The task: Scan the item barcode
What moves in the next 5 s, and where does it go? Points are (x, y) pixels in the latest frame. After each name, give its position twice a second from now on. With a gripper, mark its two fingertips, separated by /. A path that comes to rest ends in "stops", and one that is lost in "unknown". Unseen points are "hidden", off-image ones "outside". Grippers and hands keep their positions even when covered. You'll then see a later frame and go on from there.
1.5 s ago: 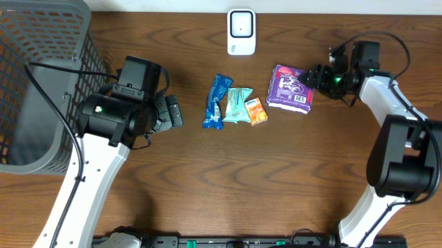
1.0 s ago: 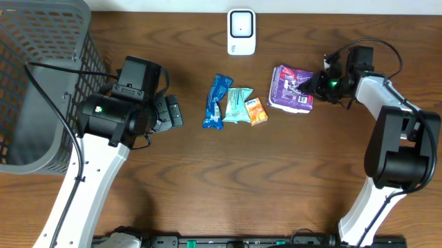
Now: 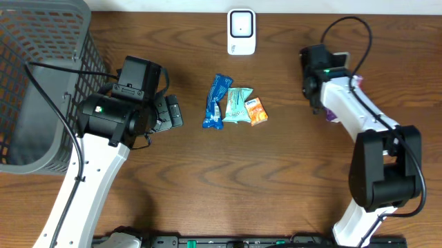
purple and red packet: (343, 99) (323, 100) (303, 101) (303, 101) (301, 101) (295, 94) (274, 65) (254, 35) (243, 16) (306, 28) (403, 68)
robot's right gripper: (342, 91)/(349, 91) (279, 91)/(310, 86) (300, 66)/(334, 70) (322, 81)/(344, 87) (307, 102)/(322, 106) (306, 99)/(308, 100) (288, 47)/(290, 49) (259, 18)/(262, 19) (254, 21)/(256, 23) (310, 21)/(313, 23) outside

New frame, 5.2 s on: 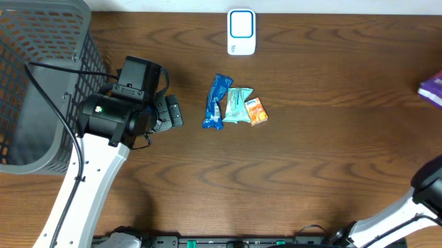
purple and red packet: (440, 88) (440, 95) (440, 102) (441, 109) hidden (441, 109) stops
small orange tissue pack: (256, 112) (256, 112) (256, 112) (256, 112) (256, 112) (256, 112) (256, 112) (255, 112) (256, 110) (263, 98) (259, 95)
robot's right gripper: outside outside outside (433, 49)/outside (298, 68)/(322, 77) (255, 104)/(280, 100) (253, 109)/(267, 105) (256, 114)/(260, 114) (258, 111)/(258, 111) (275, 95)/(275, 95) (257, 97)/(257, 97)

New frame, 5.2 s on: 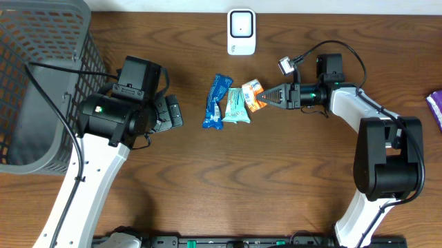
small orange tissue pack: (254, 95) (240, 77) (229, 63) hidden hidden hidden hidden hidden (412, 73) (418, 86) (419, 85)
robot's right gripper: (257, 97)/(257, 97) (250, 92)/(250, 92) (237, 52)/(237, 52) (240, 17)/(240, 17) (244, 25)/(245, 25) (256, 9)/(256, 9) (265, 15)/(265, 15) (384, 38)/(384, 38) (408, 67)/outside (371, 59)/(399, 71) (275, 68)/(297, 73)

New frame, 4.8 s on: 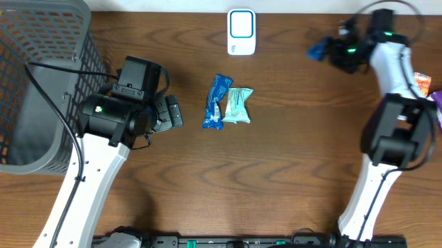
mint green wipes packet: (238, 105) (236, 109) (234, 113) (233, 116) (233, 116) (236, 116) (258, 113) (286, 108) (281, 109) (275, 111) (272, 112)
robot's right gripper: (309, 53)/(330, 62) (243, 90)/(262, 92) (239, 103)/(252, 108) (248, 92)/(262, 97) (229, 111)/(244, 111) (232, 115)/(241, 116) (255, 118)/(256, 118) (298, 95)/(298, 95) (271, 105)/(287, 101) (237, 97)/(269, 90) (282, 96)/(282, 96)

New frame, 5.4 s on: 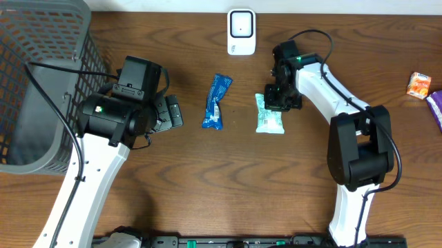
mint green wipes packet: (269, 114) (269, 118) (268, 118) (267, 121) (267, 119) (265, 114) (263, 108) (281, 99) (287, 98) (278, 104) (275, 109)
robot's right gripper: (273, 110)/(273, 110) (274, 107)/(274, 107) (264, 129)/(264, 129) (262, 113)/(264, 113) (265, 112)/(296, 115) (268, 117)/(276, 119) (265, 109)/(272, 111) (284, 106)/(284, 106) (297, 88)/(297, 88) (255, 109)/(267, 102) (253, 107)/(276, 102)

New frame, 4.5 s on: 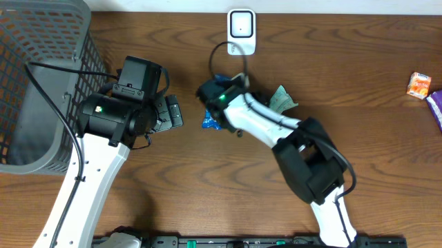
mint green wipes packet: (278, 104) (275, 109) (274, 112) (272, 110) (271, 108) (271, 108) (273, 110) (294, 93) (298, 91) (288, 103) (282, 110)
robot's right gripper: (255, 109)/(267, 102) (253, 107)/(276, 102) (275, 97)/(305, 102) (272, 110)/(302, 120) (272, 110)/(290, 122) (273, 107)/(283, 116) (276, 112)/(276, 113) (306, 99)/(307, 99) (297, 105)/(299, 104) (252, 110)/(269, 102) (282, 83)/(299, 81)

